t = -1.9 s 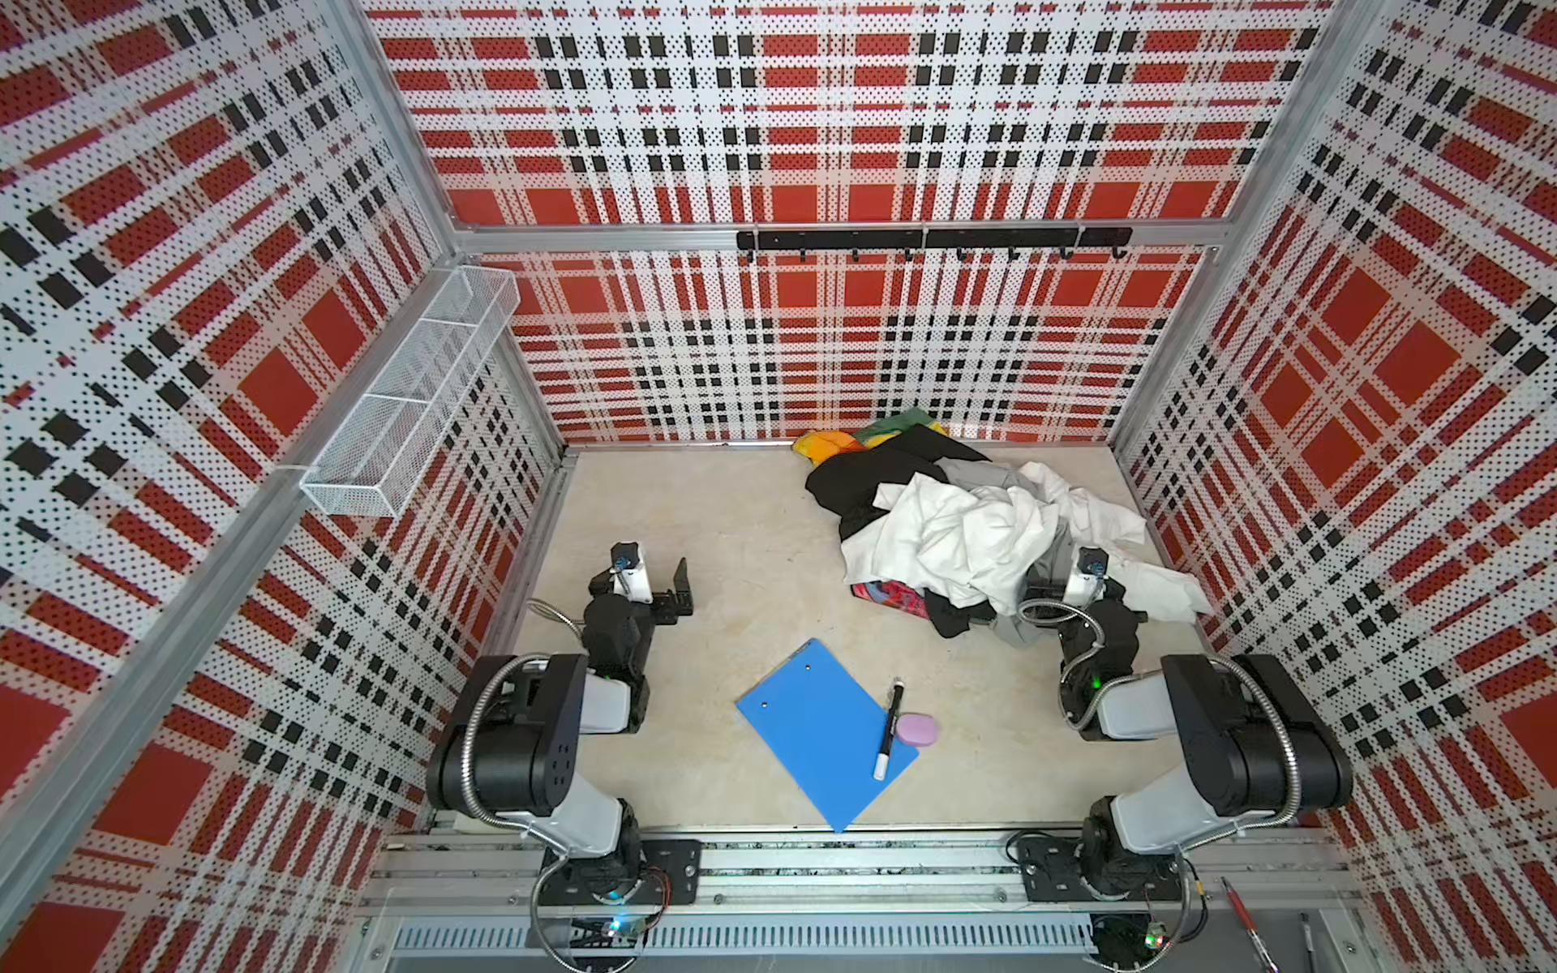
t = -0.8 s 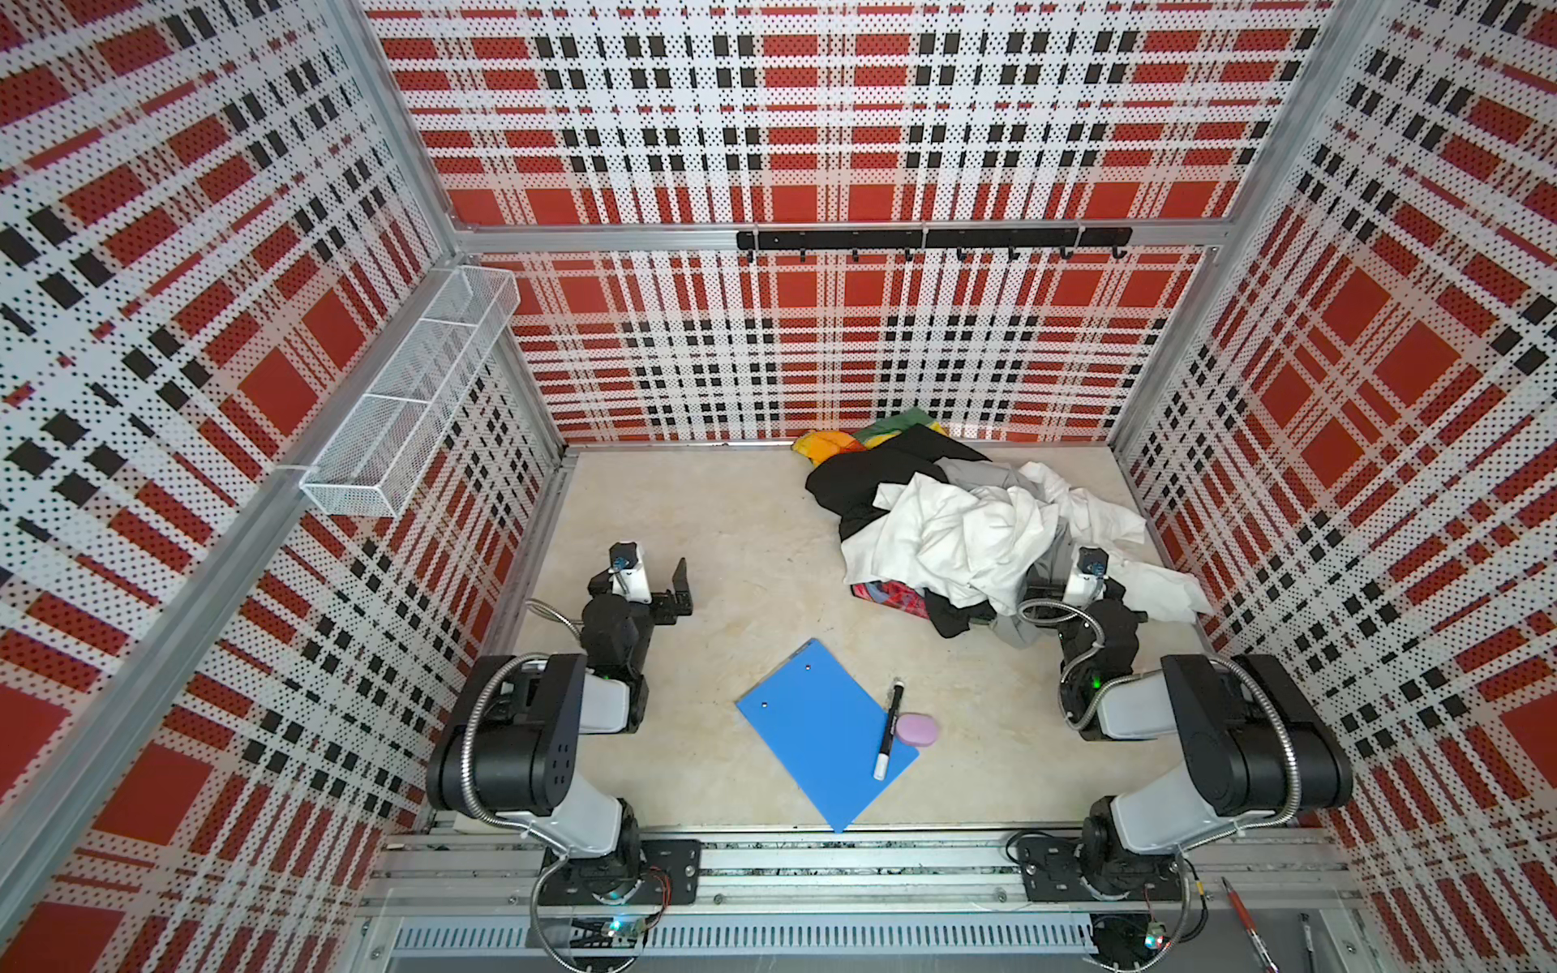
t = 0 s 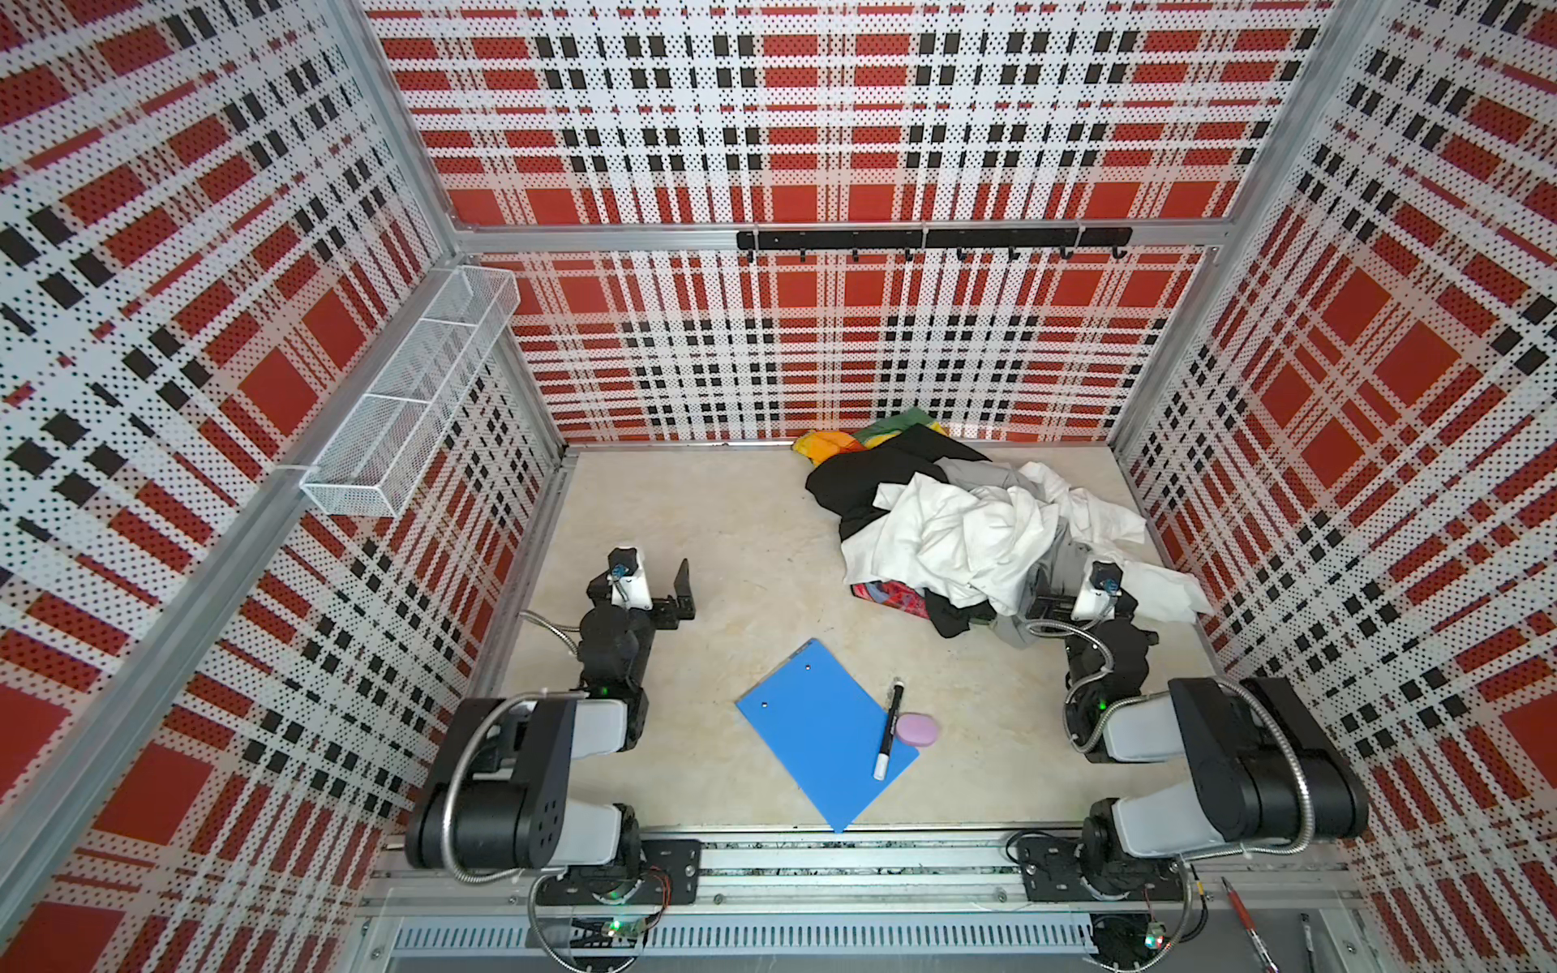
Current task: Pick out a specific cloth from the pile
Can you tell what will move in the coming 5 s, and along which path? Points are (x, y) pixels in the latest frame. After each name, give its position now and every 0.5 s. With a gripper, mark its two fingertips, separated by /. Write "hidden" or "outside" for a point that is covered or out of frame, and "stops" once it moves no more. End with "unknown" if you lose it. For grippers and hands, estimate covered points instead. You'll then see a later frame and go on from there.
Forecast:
white cloth: (1005, 540) (1005, 540) (1005, 540) (1005, 540) (1009, 540) (1020, 537) (1032, 535) (1027, 528) (1051, 531) (1071, 544) (1069, 554)
red patterned cloth: (890, 594) (890, 594) (890, 594) (890, 594) (890, 594) (890, 592) (888, 586) (899, 525) (949, 482) (984, 491) (982, 513)
gray cloth: (1024, 550) (1024, 550) (1024, 550) (1024, 550) (1024, 550) (1024, 550) (1024, 550) (1032, 577) (1032, 598) (1029, 606) (1029, 613)
narrow black garment: (944, 598) (944, 598) (944, 598) (944, 598) (944, 598) (944, 598) (944, 598) (930, 556) (947, 520) (972, 524) (977, 545)
left gripper: (613, 564)/(686, 557) (669, 489)/(734, 486) (737, 451)/(794, 457) (766, 475)/(813, 493) (716, 467)/(767, 478) (711, 463)/(761, 473) (713, 462)/(762, 472) (719, 464)/(768, 475) (729, 466)/(777, 479) (738, 470)/(785, 484) (744, 474)/(790, 489)
right gripper: (1046, 564)/(1119, 574) (1031, 524)/(1088, 530) (977, 532)/(1018, 520) (943, 581)/(969, 558) (907, 572)/(930, 552) (881, 569)/(900, 548) (868, 562)/(878, 552) (890, 487)/(897, 479) (957, 437)/(962, 430) (1000, 448)/(1004, 440) (995, 471)/(1000, 461)

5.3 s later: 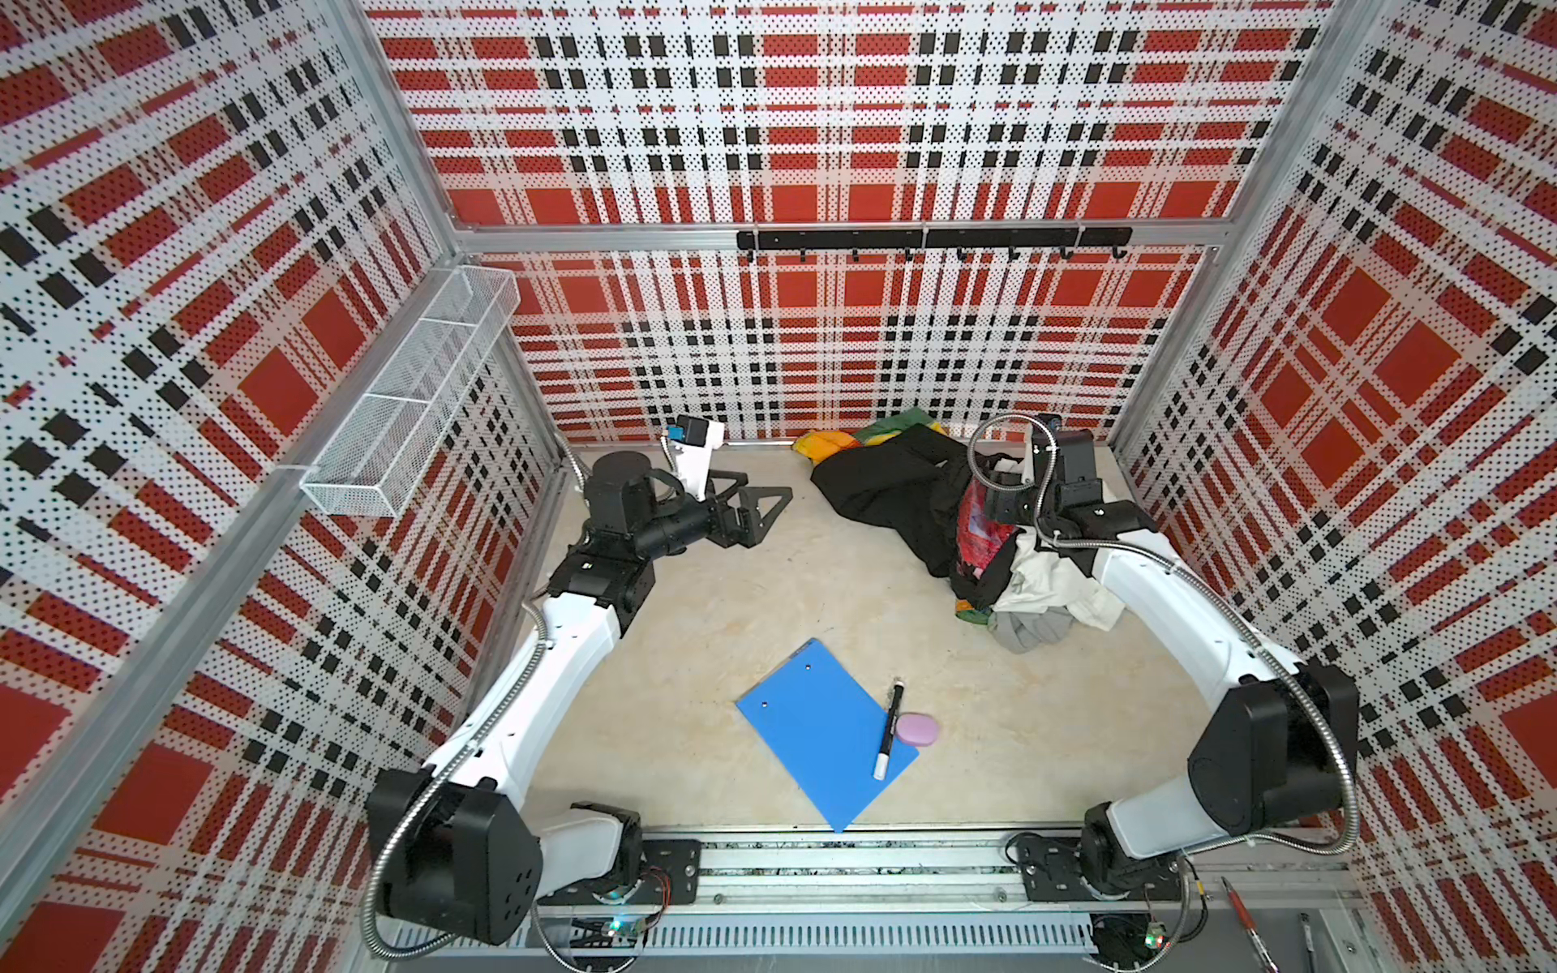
red patterned cloth: (980, 525) (980, 535) (978, 524) (980, 501) (981, 502) (983, 504) (983, 504) (983, 505) (978, 530) (976, 557) (988, 548)
left gripper: (747, 477)/(793, 491) (749, 477)/(794, 492) (757, 481)/(801, 500) (755, 486)/(802, 507) (739, 512)/(787, 529) (736, 550)/(782, 564) stops
right gripper: (993, 484)/(997, 474) (960, 501)/(972, 483) (914, 532)/(929, 508) (888, 561)/(900, 535) (889, 567)/(900, 540) (891, 572)/(901, 543) (896, 574)/(904, 550) (901, 577)/(906, 562) (899, 552)/(905, 544) (901, 514)/(908, 507) (921, 476)/(928, 468)

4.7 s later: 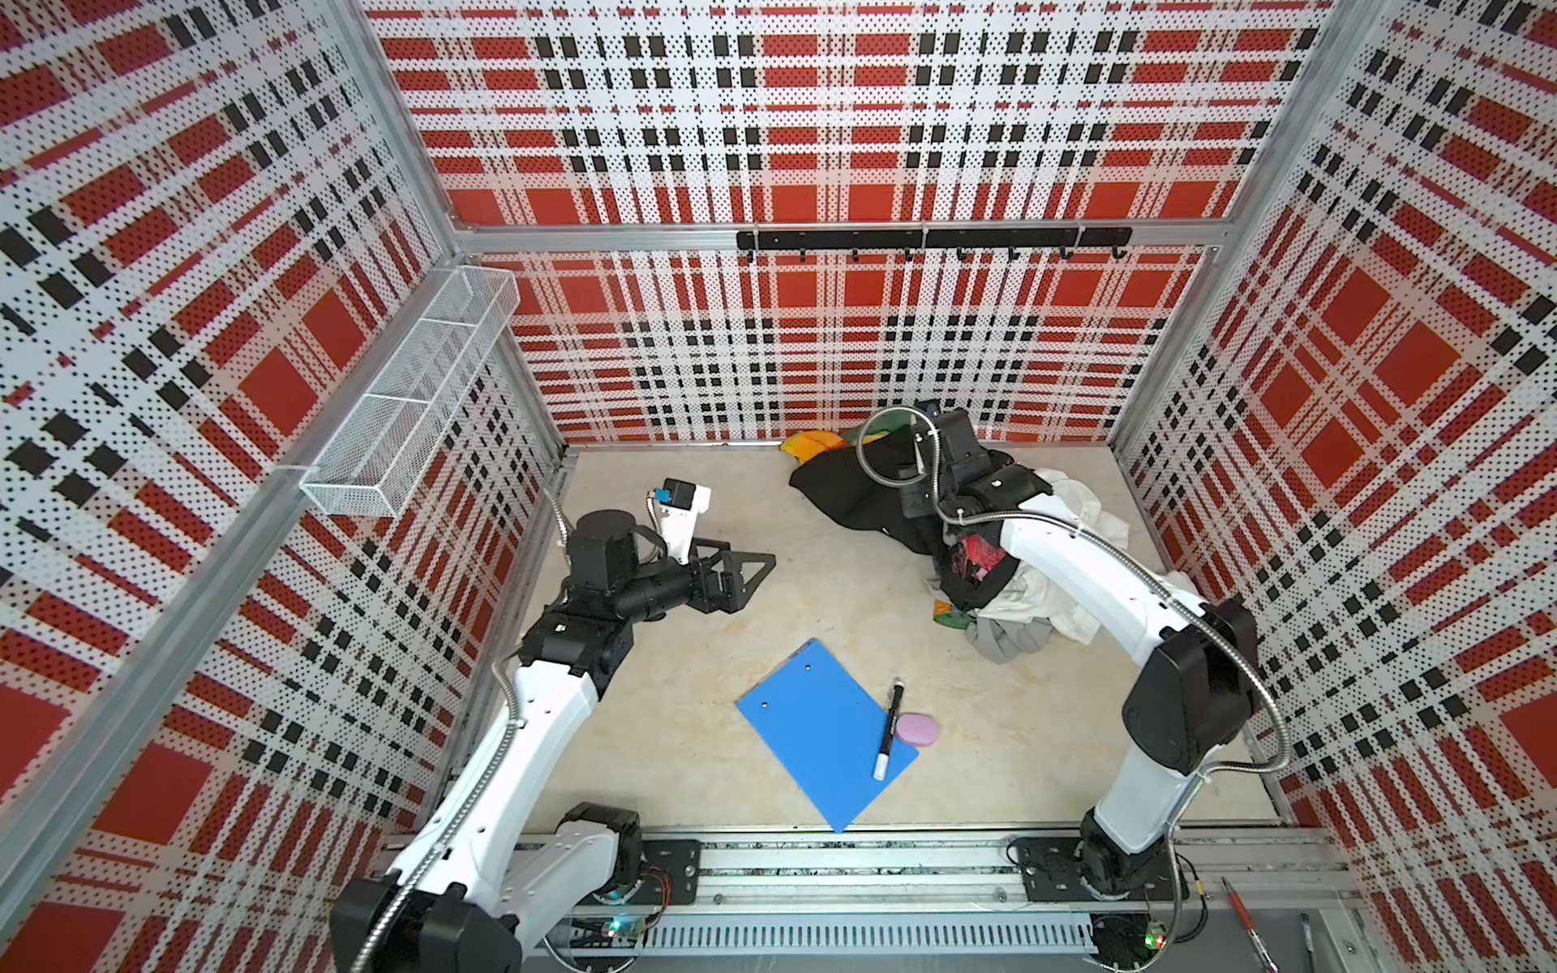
large black cloth: (885, 489) (895, 467) (903, 457) (899, 462) (914, 469) (924, 452) (889, 417) (825, 434) (775, 466) (752, 507) (750, 548)
red patterned cloth: (980, 552) (993, 545) (1007, 533) (988, 539) (977, 544) (974, 545) (971, 545) (969, 539) (967, 526) (968, 515) (968, 513)
narrow black garment: (976, 562) (985, 562) (993, 562) (983, 562) (978, 562) (976, 560) (967, 544) (952, 538) stops
left gripper: (730, 545)/(776, 557) (727, 542)/(774, 557) (727, 542)/(774, 557) (726, 542)/(774, 557) (725, 542)/(774, 557) (709, 539)/(758, 550) (676, 529)/(725, 534) (658, 525)/(706, 527) (646, 523)/(693, 523) stops
right gripper: (912, 496)/(920, 489) (927, 462)/(934, 455) (954, 426)/(961, 418) (965, 361)/(972, 355) (982, 310)/(989, 305) (978, 270)/(986, 265) (912, 248)/(921, 243) (827, 281)/(835, 276) (747, 344)/(753, 338) (716, 419)/(722, 410) (731, 456)/(757, 447)

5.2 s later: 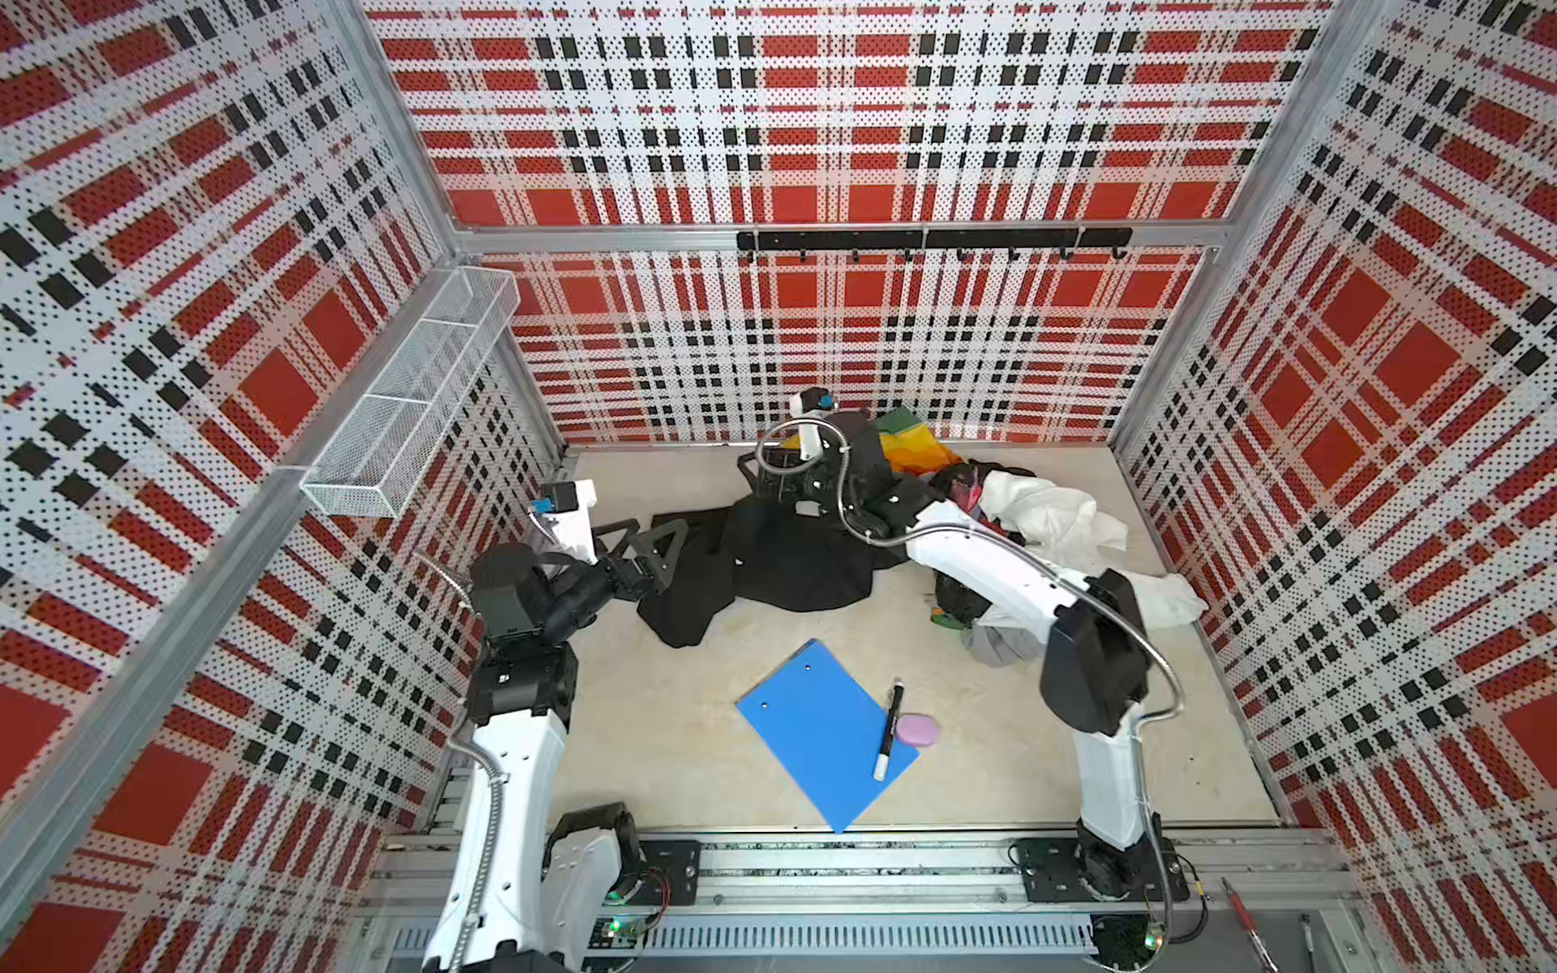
large black cloth: (752, 562) (754, 562) (754, 562) (754, 562) (750, 557) (737, 535) (649, 507) (613, 489) (645, 500) (670, 547) (687, 550)
left gripper: (637, 521)/(686, 523) (696, 535)/(747, 542) (830, 571)/(856, 578) (851, 584)/(869, 604) (839, 574)/(846, 581) (760, 485)/(767, 490) (630, 416)/(637, 419) (580, 356)/(587, 356) (595, 380)/(603, 381) (612, 473)/(619, 475) (688, 497)/(695, 498)
right gripper: (740, 465)/(774, 457) (852, 518)/(895, 508) (929, 533)/(978, 524) (927, 538)/(978, 531) stops

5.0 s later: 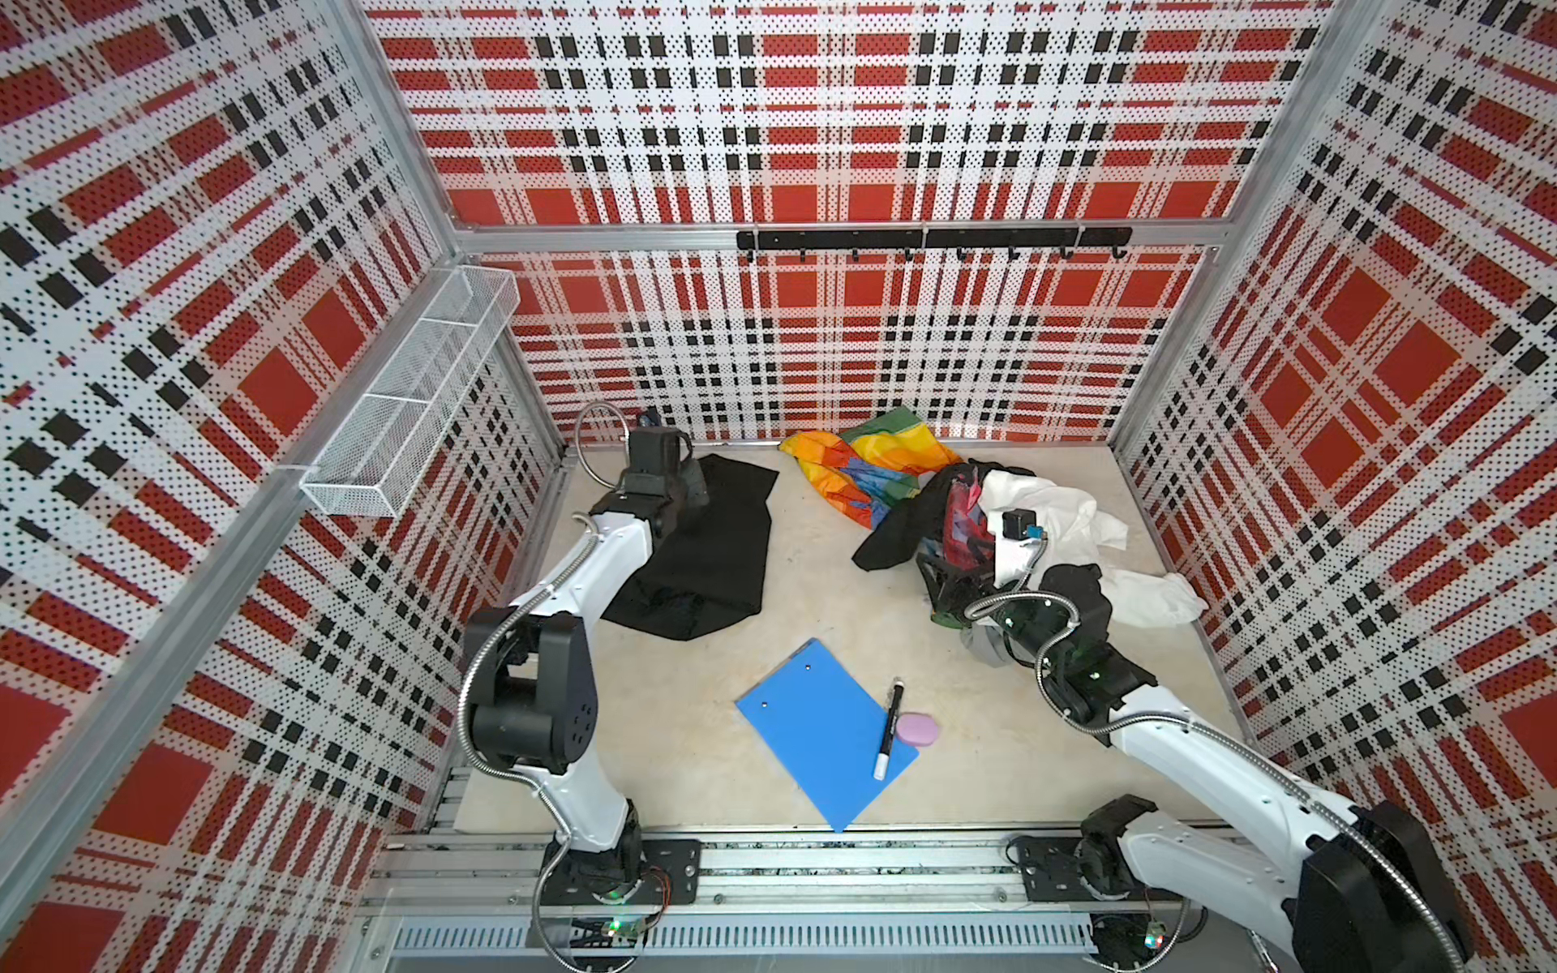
left gripper: (693, 499)/(701, 499) (697, 543)/(707, 540) (693, 559)/(703, 554) (690, 554)/(701, 550) (679, 547)/(698, 550) (679, 556)/(707, 581) (679, 553)/(710, 580) (667, 554)/(700, 575) (654, 555)/(694, 544) (631, 584)/(675, 565) (607, 597)/(661, 583)
right gripper: (922, 545)/(976, 538) (922, 545)/(976, 538) (922, 545)/(976, 538) (922, 545)/(976, 538) (922, 545)/(976, 538) (922, 545)/(976, 538) (921, 546)/(974, 538) (912, 553)/(962, 541) (916, 569)/(956, 550) (983, 580)/(1038, 573) (1009, 580)/(1070, 580)

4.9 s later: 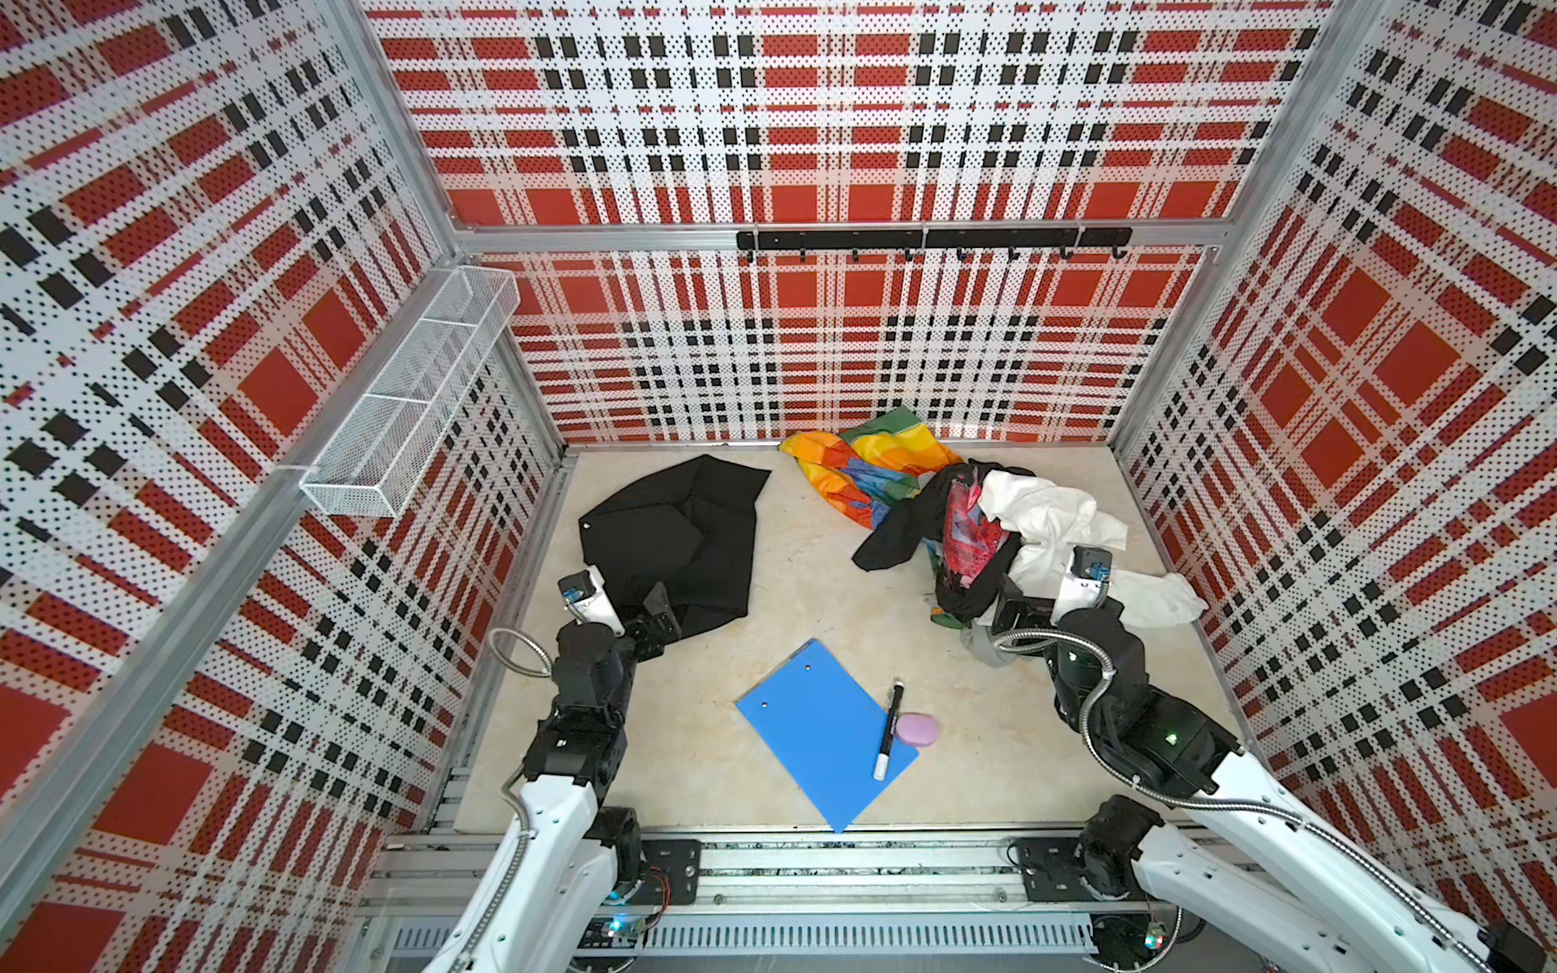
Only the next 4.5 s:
left gripper: (608, 598)/(662, 584) (604, 594)/(663, 585) (601, 594)/(672, 589) (611, 567)/(681, 559) stops
right gripper: (1010, 581)/(1070, 581) (1010, 580)/(1074, 581) (1018, 581)/(1081, 583) (1029, 572)/(1097, 577) (1044, 579)/(1115, 586) (1054, 577)/(1127, 588) (1052, 574)/(1122, 584) (1049, 566)/(1122, 575) (1035, 572)/(1108, 576) (1036, 564)/(1109, 572)

